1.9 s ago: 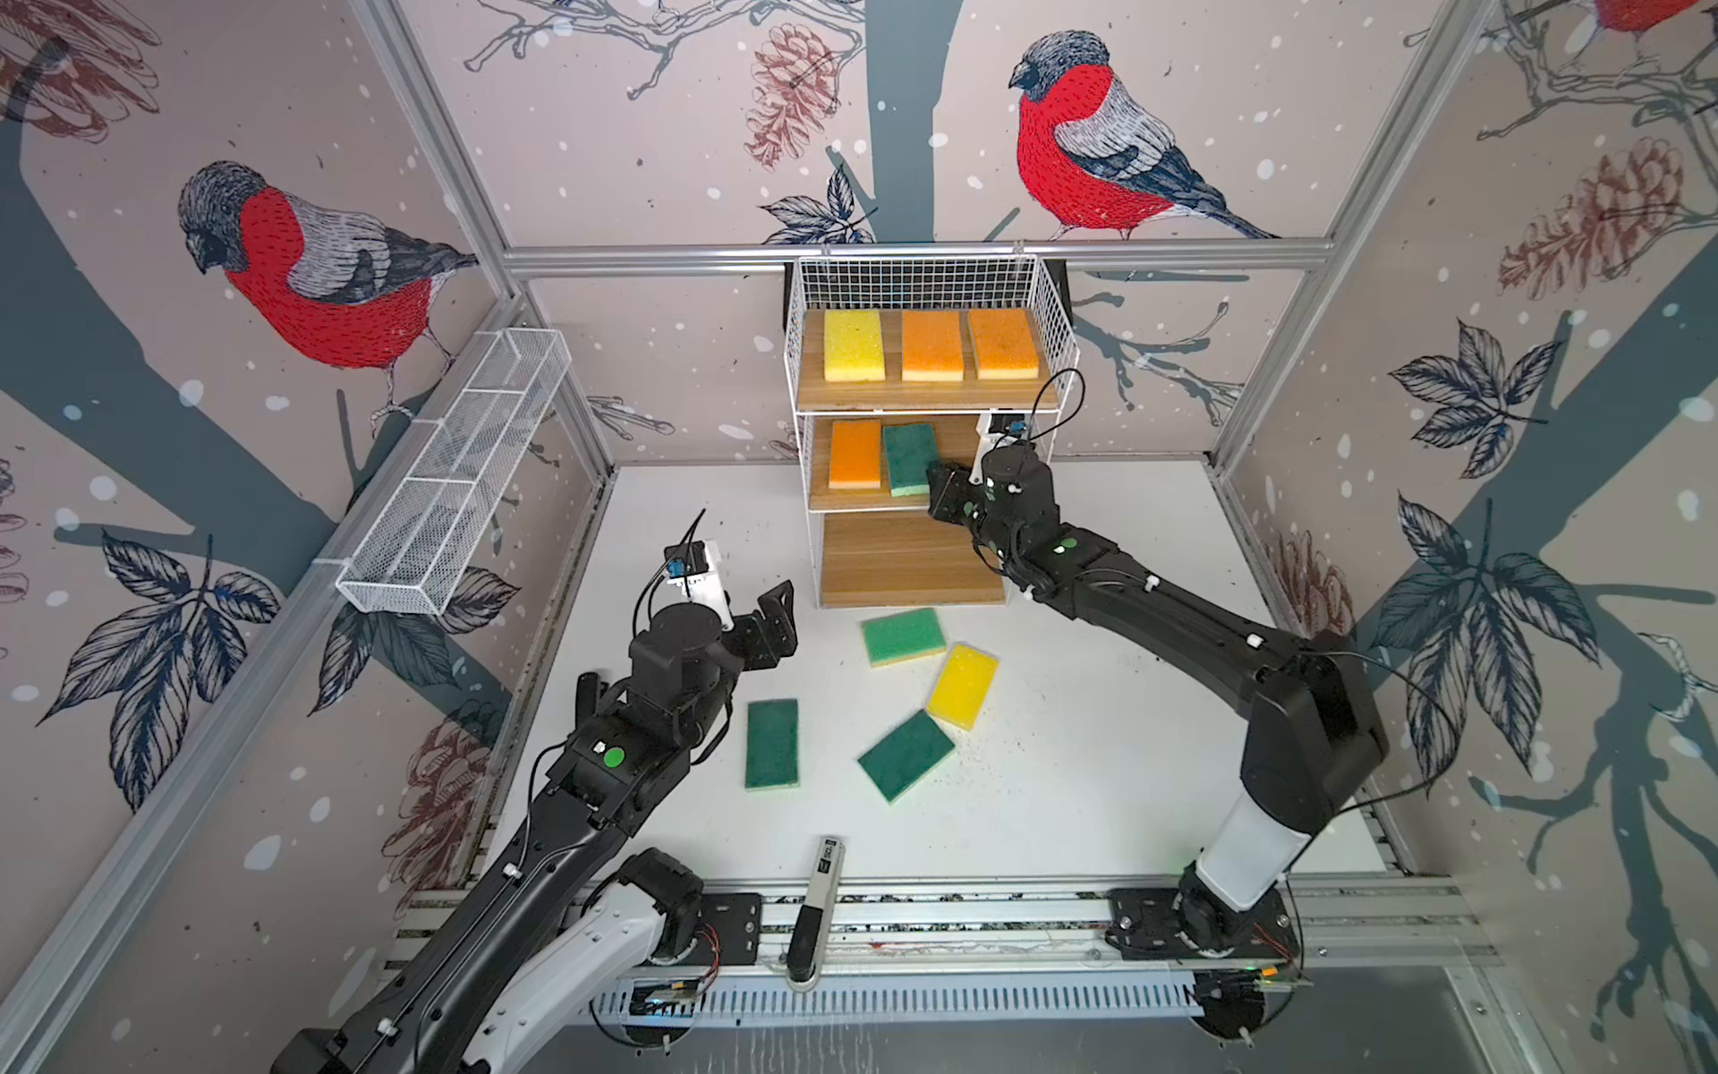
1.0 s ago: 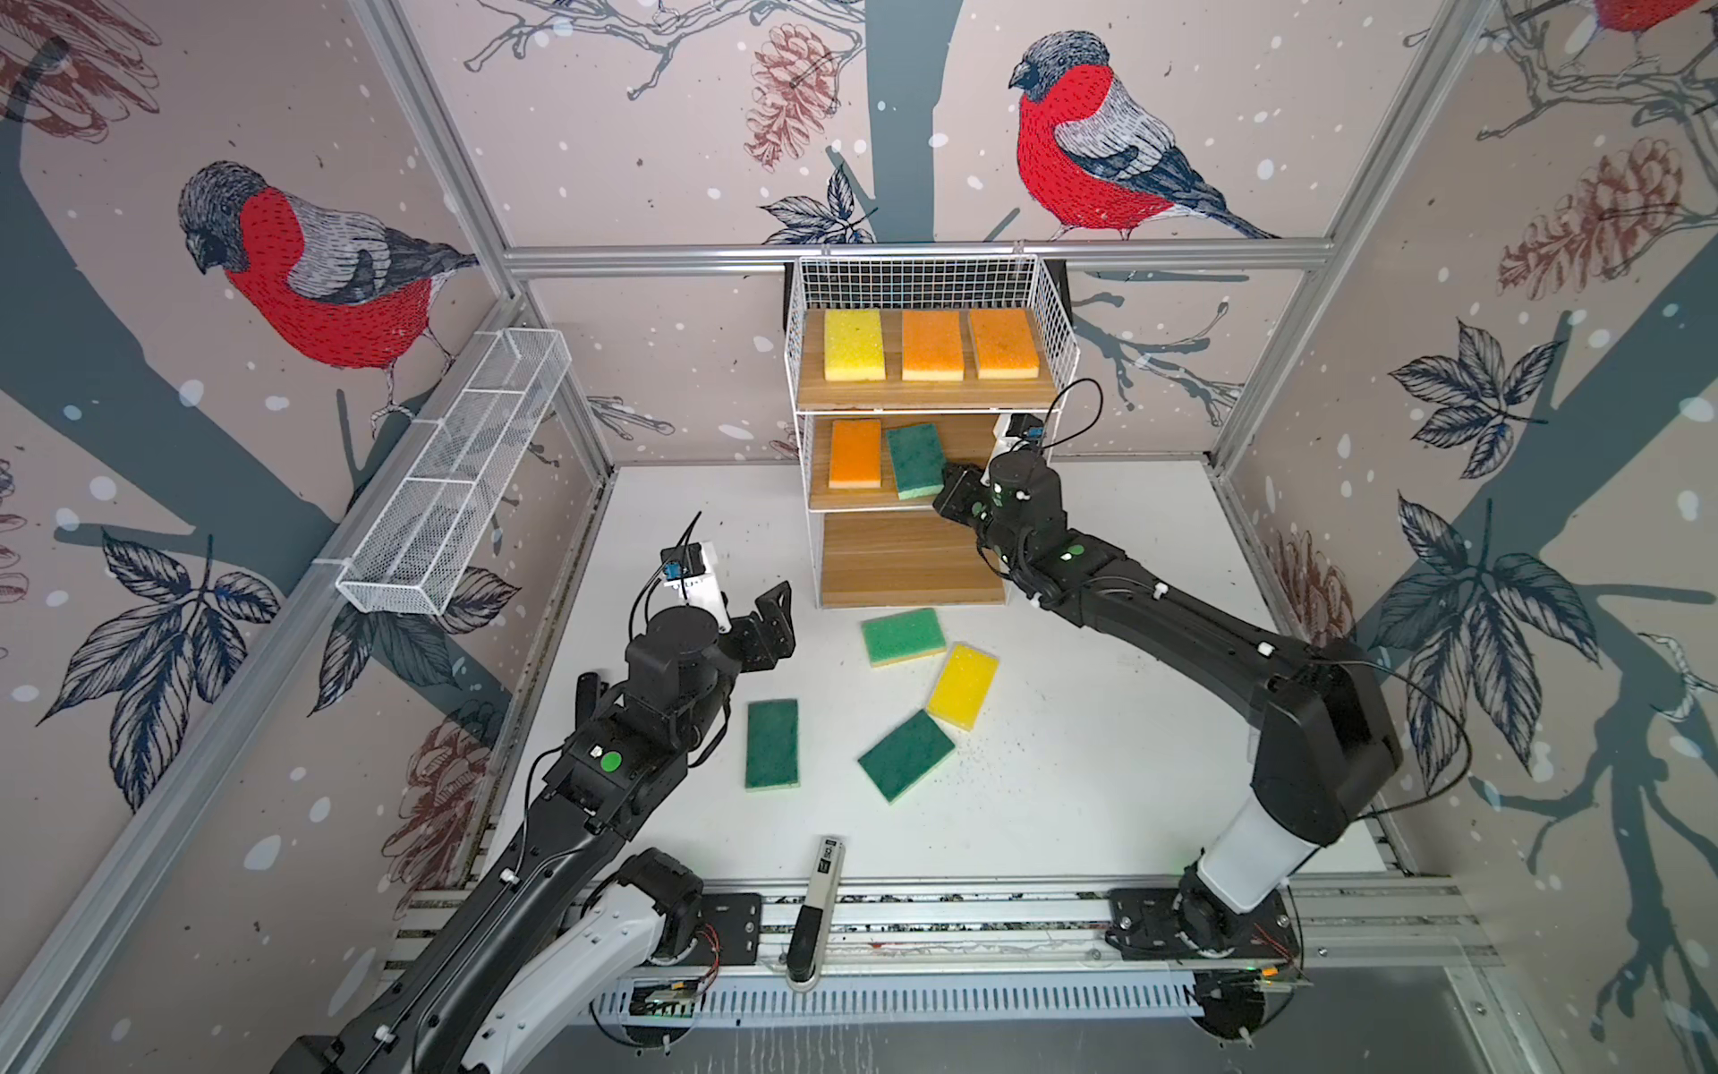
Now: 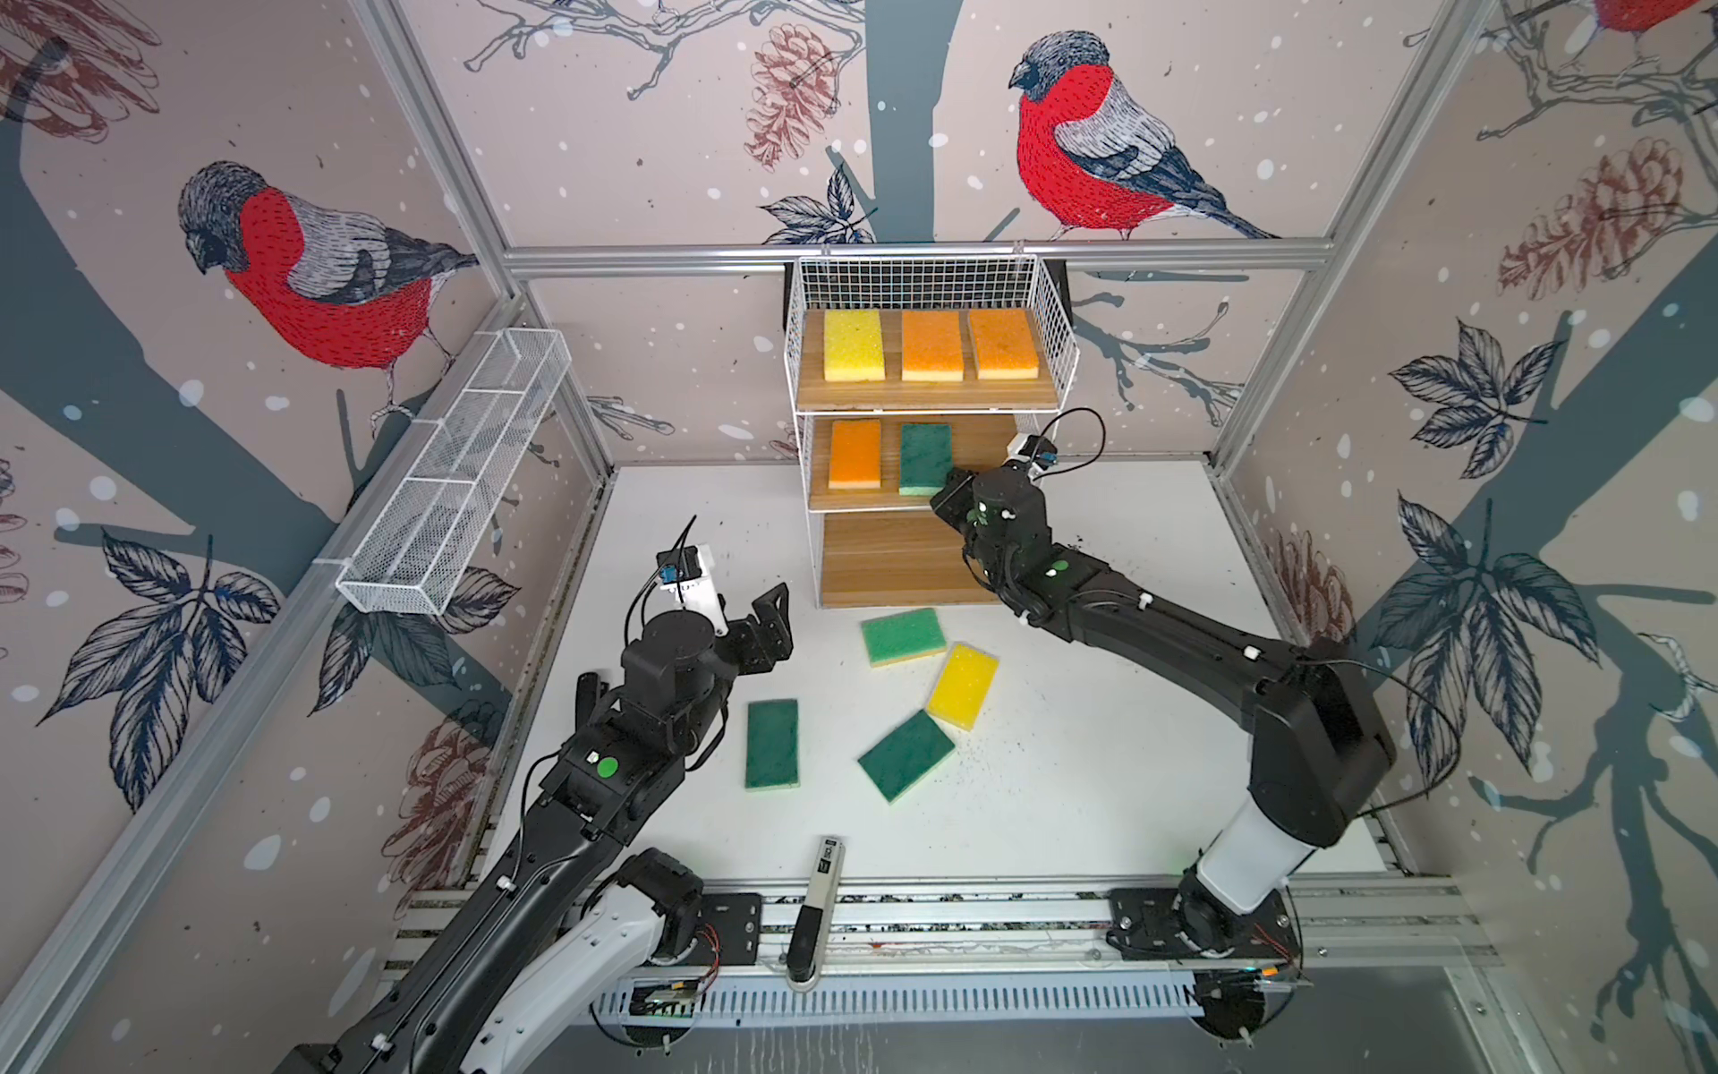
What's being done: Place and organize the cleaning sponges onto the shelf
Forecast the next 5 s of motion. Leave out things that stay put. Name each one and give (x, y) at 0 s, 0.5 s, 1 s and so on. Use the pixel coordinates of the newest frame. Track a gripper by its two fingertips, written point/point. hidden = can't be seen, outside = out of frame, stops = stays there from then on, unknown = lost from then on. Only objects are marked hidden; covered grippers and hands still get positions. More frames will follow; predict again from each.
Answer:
robot's left gripper: (724, 597)/(784, 588) (723, 598)/(782, 589) (722, 598)/(782, 589) (722, 598)/(782, 589) (723, 598)/(783, 590) (722, 598)/(782, 589) (724, 598)/(784, 590) (728, 608)/(787, 596) (727, 638)/(787, 624) (712, 647)/(774, 631) (713, 650)/(775, 634)
robot's right gripper: (950, 471)/(953, 473) (946, 462)/(950, 466) (951, 459)/(956, 463) (949, 457)/(954, 462) (944, 455)/(950, 460) (944, 455)/(963, 469) (916, 494)/(958, 520) (900, 612)/(957, 646) (871, 703)/(931, 746) (845, 740)/(905, 780) (850, 742)/(911, 784)

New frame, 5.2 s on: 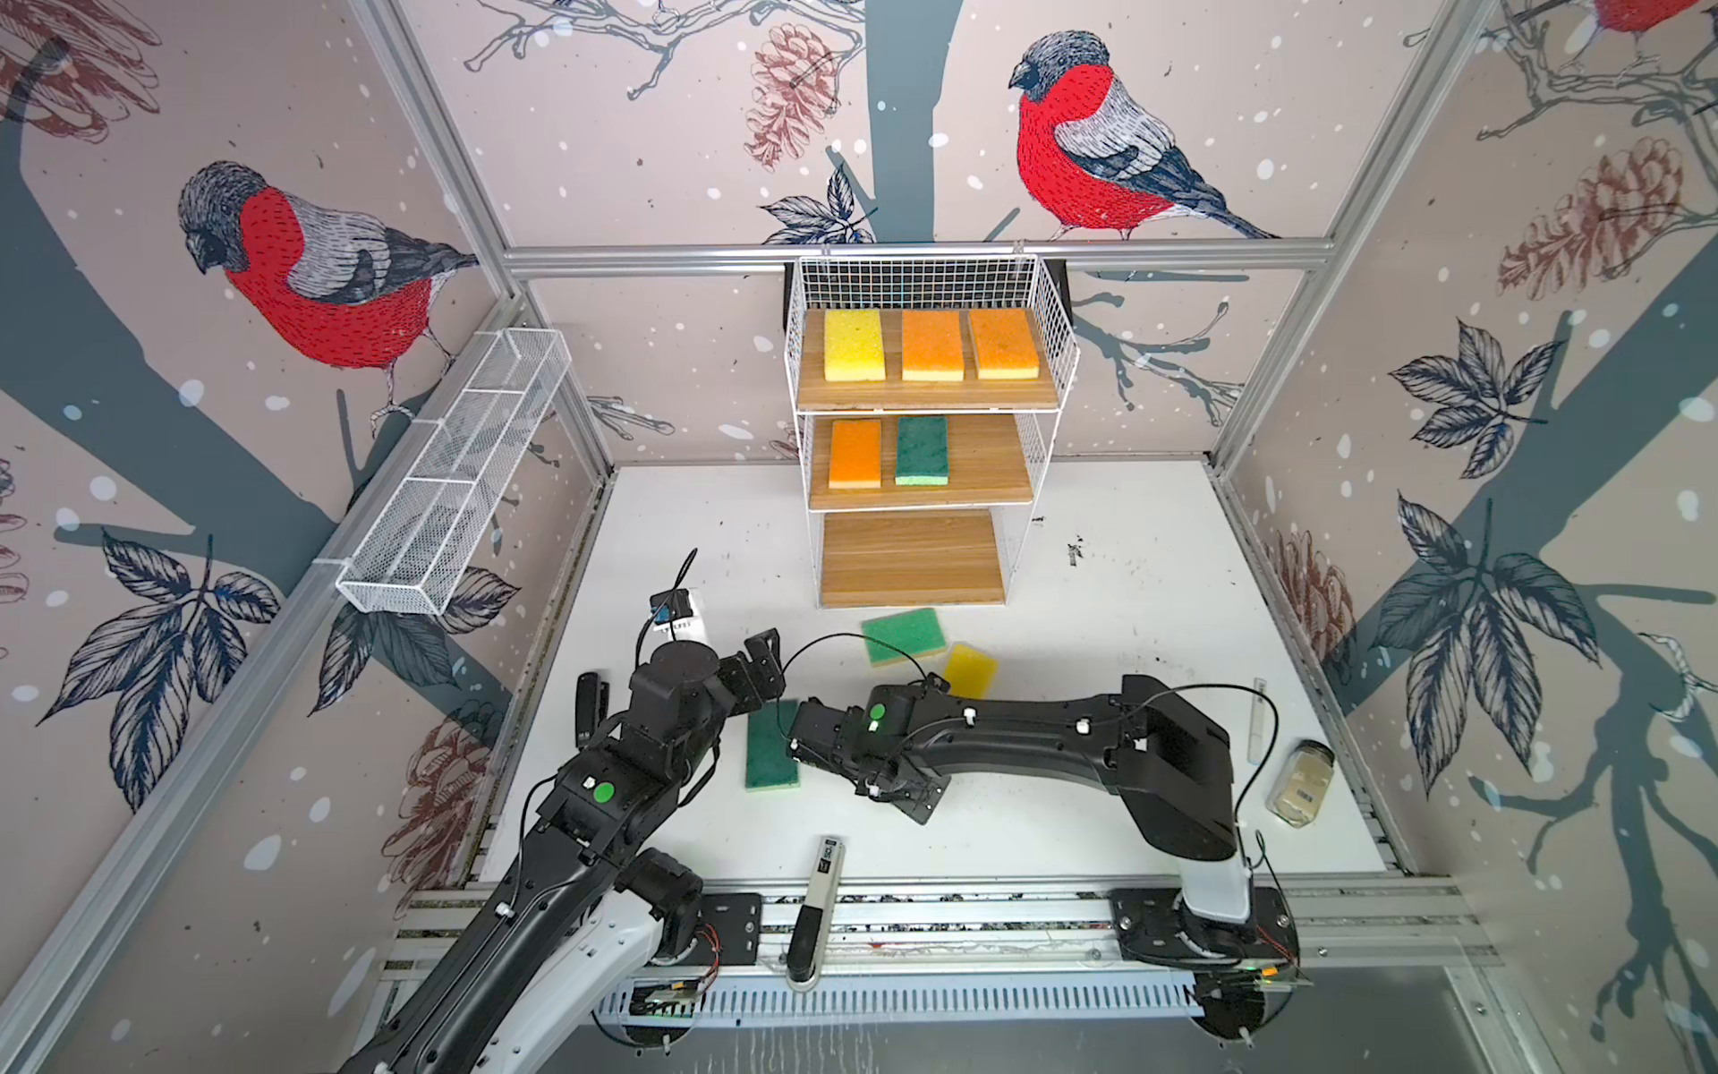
dark green sponge: hidden hidden hidden hidden hidden hidden hidden hidden (993, 561) (984, 505) (979, 468)
robot's left gripper: (713, 650)/(775, 634) (715, 650)/(777, 634) (714, 651)/(776, 634) (715, 651)/(777, 634) (706, 651)/(769, 631) (698, 653)/(761, 632) (688, 642)/(752, 620) (676, 622)/(742, 599) (667, 605)/(736, 582) (666, 582)/(736, 560) (664, 578)/(734, 557)
robot's right gripper: (858, 745)/(920, 788) (859, 746)/(917, 790) (865, 758)/(919, 795) (904, 777)/(957, 807) (913, 767)/(970, 786) (919, 772)/(967, 786) (922, 771)/(970, 774) (941, 697)/(994, 696) (976, 608)/(1030, 607) (978, 542)/(1029, 538) (963, 508)/(1013, 506)

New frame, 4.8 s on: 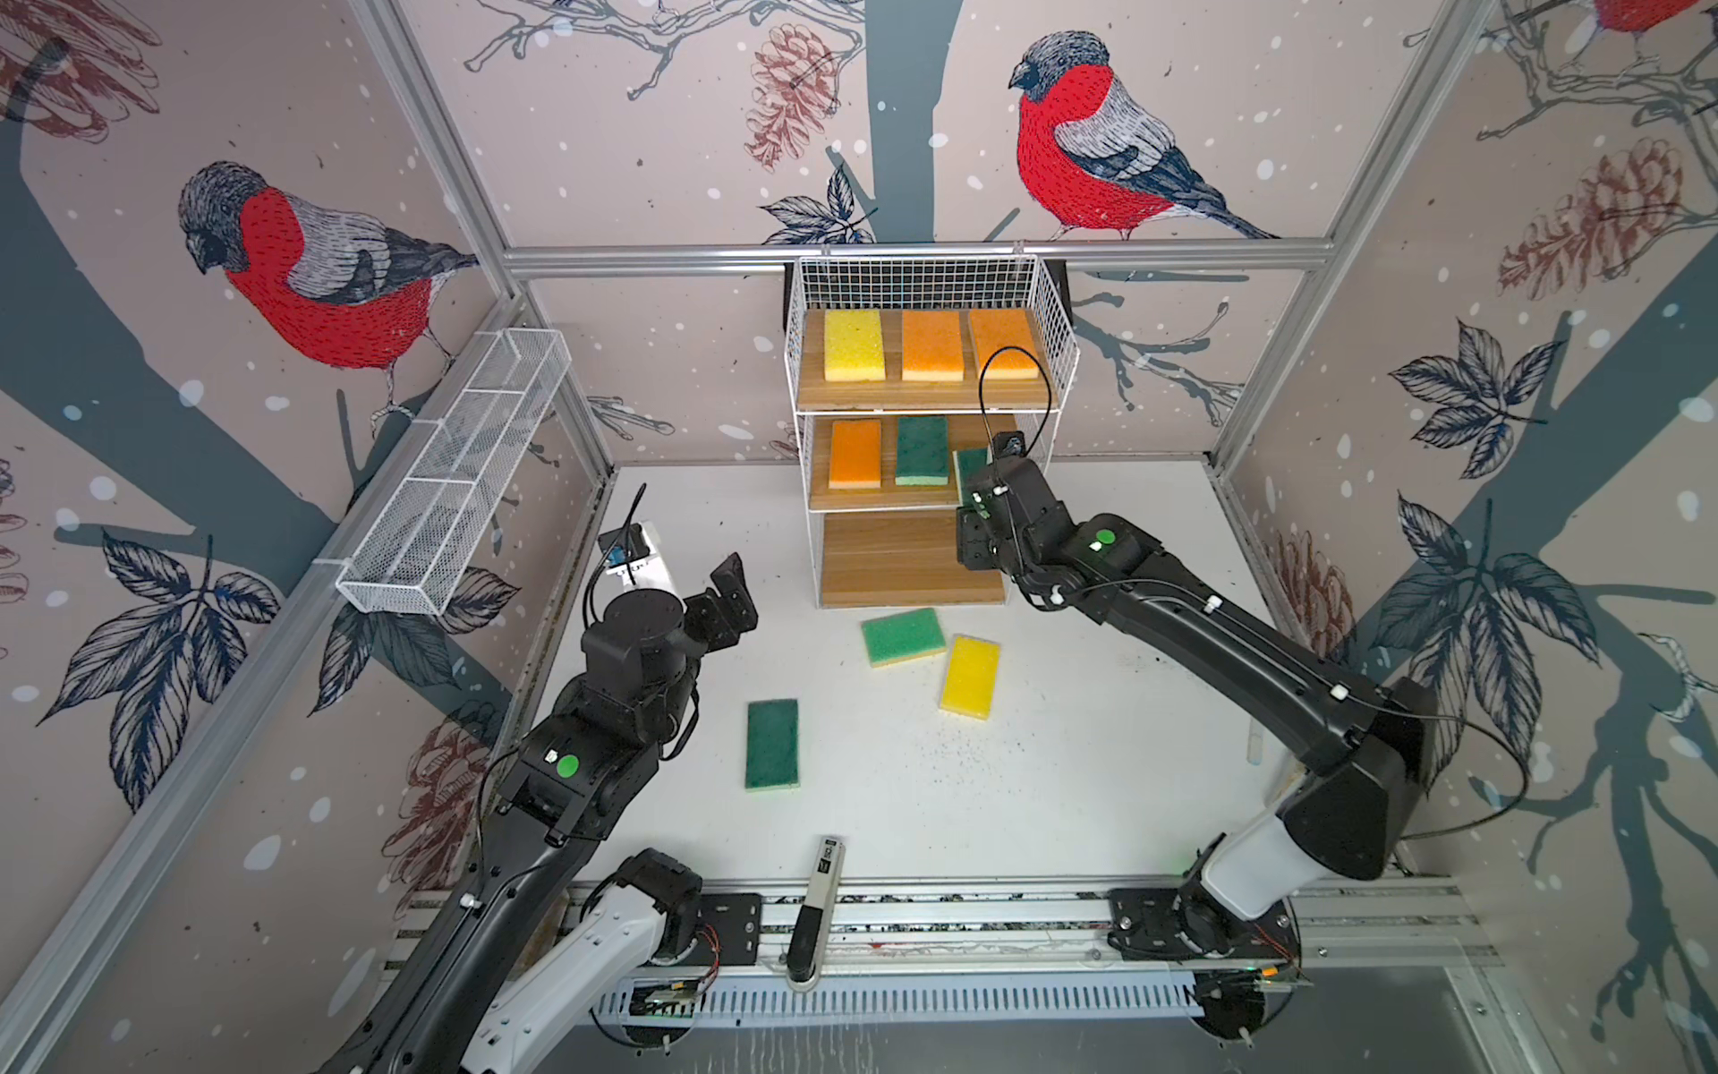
dark green sponge: (977, 481) (983, 448) (984, 447) (985, 445) (984, 444) (983, 444) (983, 446) (983, 453) (983, 460) stops
robot's right gripper: (964, 521)/(1014, 518) (965, 490)/(1015, 490) (967, 481)/(1016, 482) (965, 480)/(1014, 480) (964, 479)/(1012, 479) (966, 476)/(1014, 476) (964, 476)/(1014, 477) (964, 476)/(1017, 477) (967, 478)/(1024, 479) (958, 448)/(1021, 452) (985, 487)/(1028, 492)

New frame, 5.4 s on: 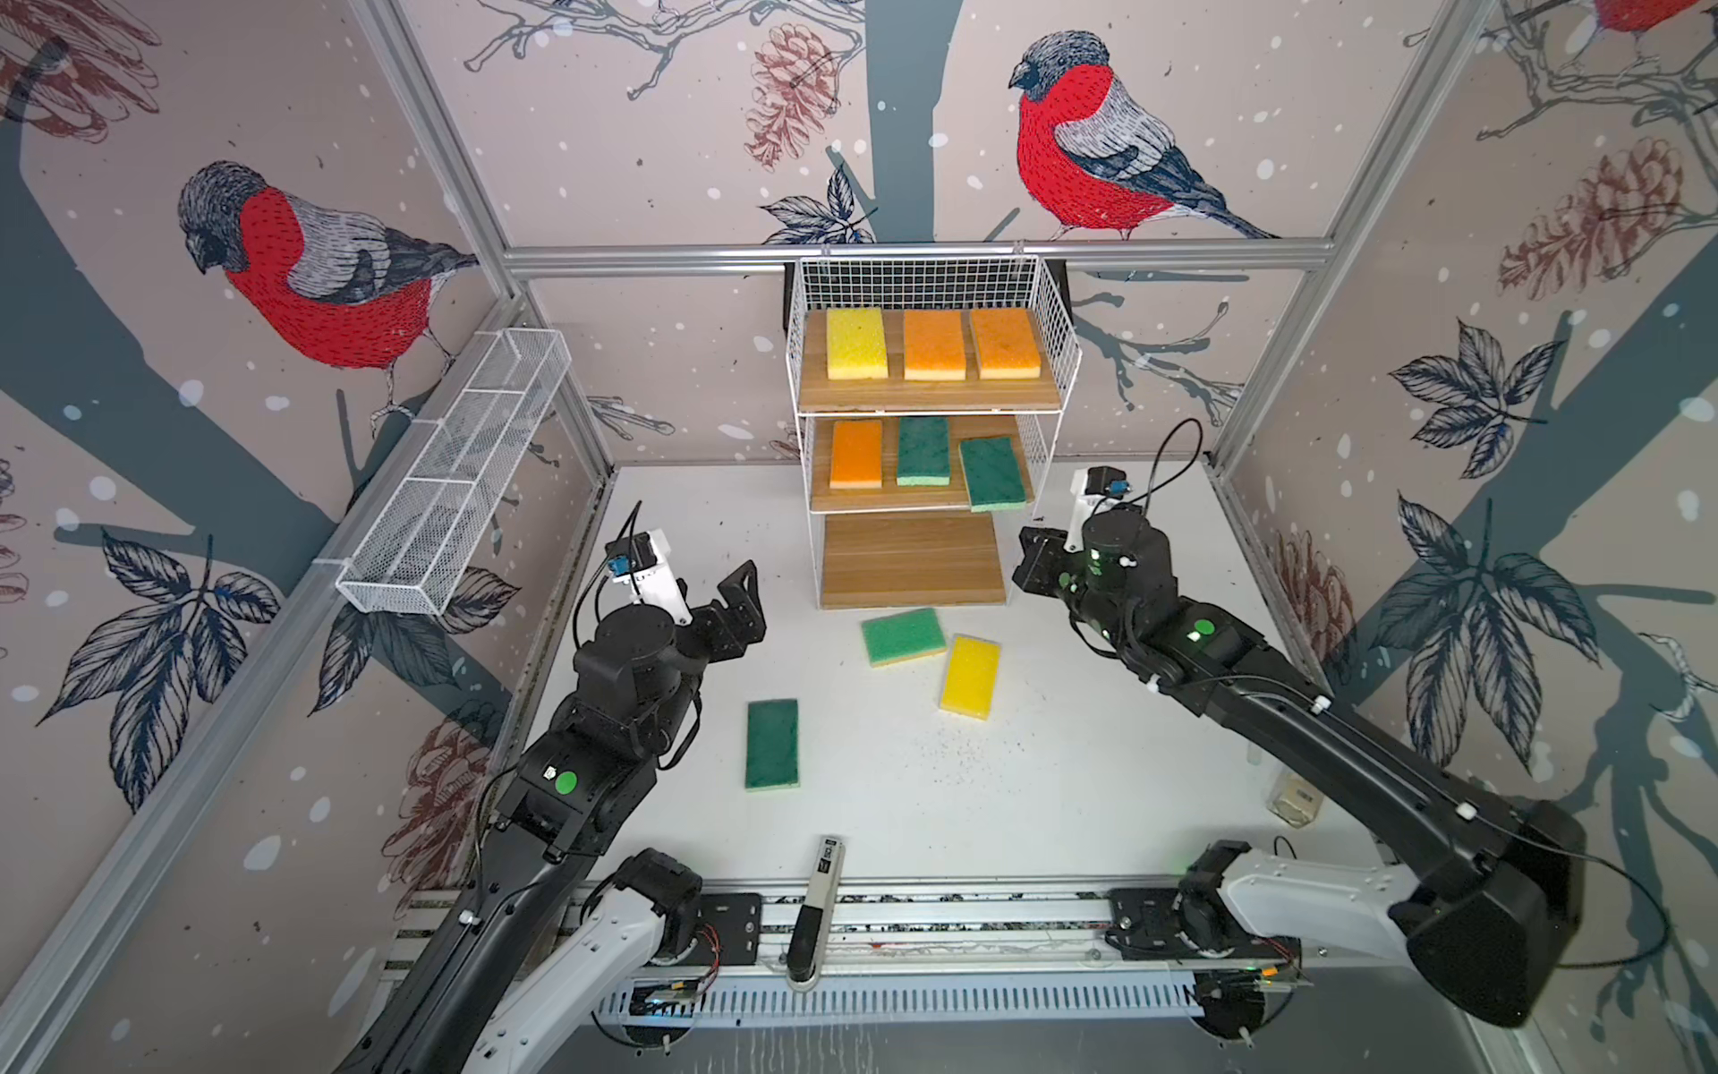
robot's right gripper: (1021, 532)/(1023, 533) (998, 528)/(1000, 529) (1002, 514)/(1004, 514) (1003, 507)/(1005, 508) (998, 498)/(999, 499) (989, 499)/(991, 500) (981, 492)/(983, 493) (974, 488)/(976, 489) (977, 485)/(979, 486) (983, 485)/(984, 486) (993, 485)/(995, 487)

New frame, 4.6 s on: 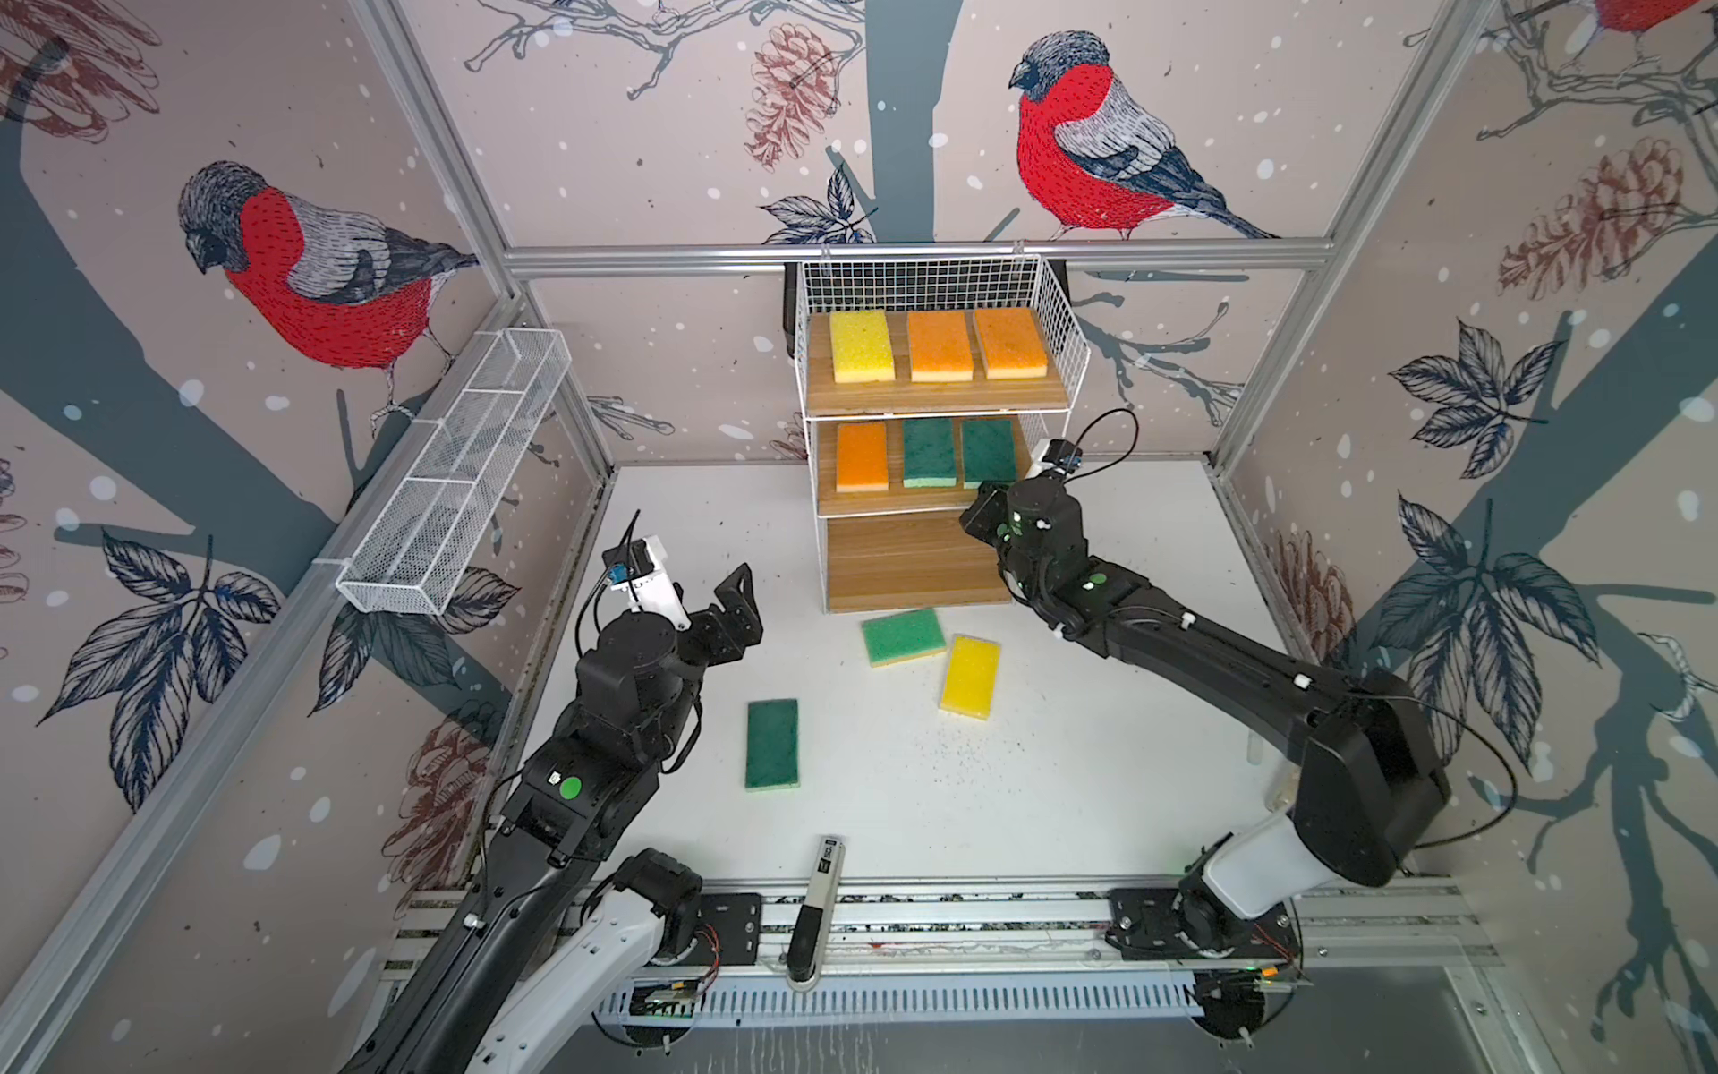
robot's left gripper: (682, 585)/(746, 568) (680, 586)/(745, 569) (680, 588)/(745, 571) (681, 590)/(746, 574) (682, 590)/(746, 574) (685, 590)/(749, 574) (689, 587)/(754, 571) (702, 590)/(766, 575) (721, 648)/(782, 634) (736, 707)/(801, 693) (739, 776)/(804, 753)
robot's right gripper: (981, 484)/(983, 485) (995, 485)/(997, 486) (990, 482)/(991, 483) (991, 483)/(993, 484) (995, 480)/(999, 482) (997, 485)/(1005, 490) (1013, 492)/(1033, 503) (1080, 524)/(1113, 540) (1073, 569)/(1118, 587) (1037, 604)/(1088, 620) (1034, 606)/(1086, 623)

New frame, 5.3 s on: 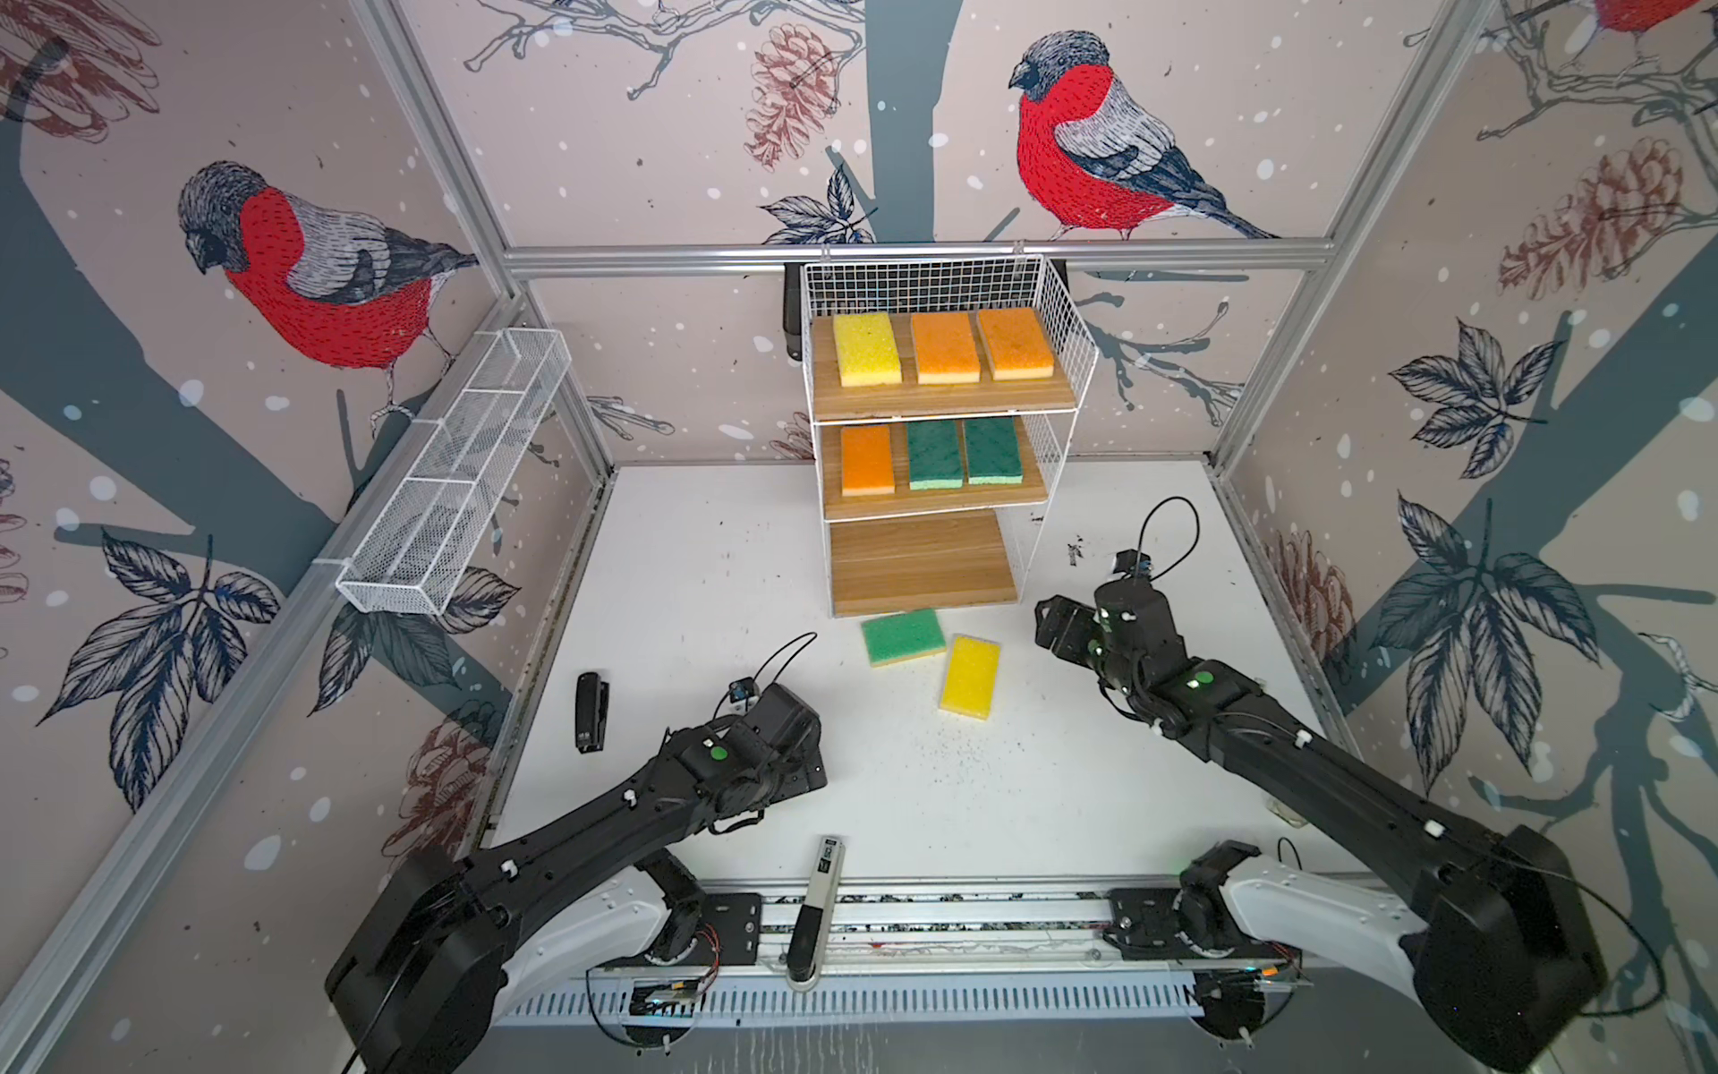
robot's left gripper: (749, 785)/(813, 764) (748, 778)/(810, 758) (745, 778)/(804, 762) (751, 766)/(793, 756) (804, 739)/(844, 735) (842, 680)/(881, 681) (849, 634)/(886, 635) (856, 610)/(890, 611) (851, 598)/(884, 598) stops
robot's right gripper: (1039, 607)/(1090, 625) (1042, 610)/(1093, 629) (1044, 614)/(1095, 634) (1051, 613)/(1101, 634) (1060, 613)/(1110, 634) (1067, 621)/(1117, 643) (1073, 625)/(1123, 648) (1071, 629)/(1121, 652) stops

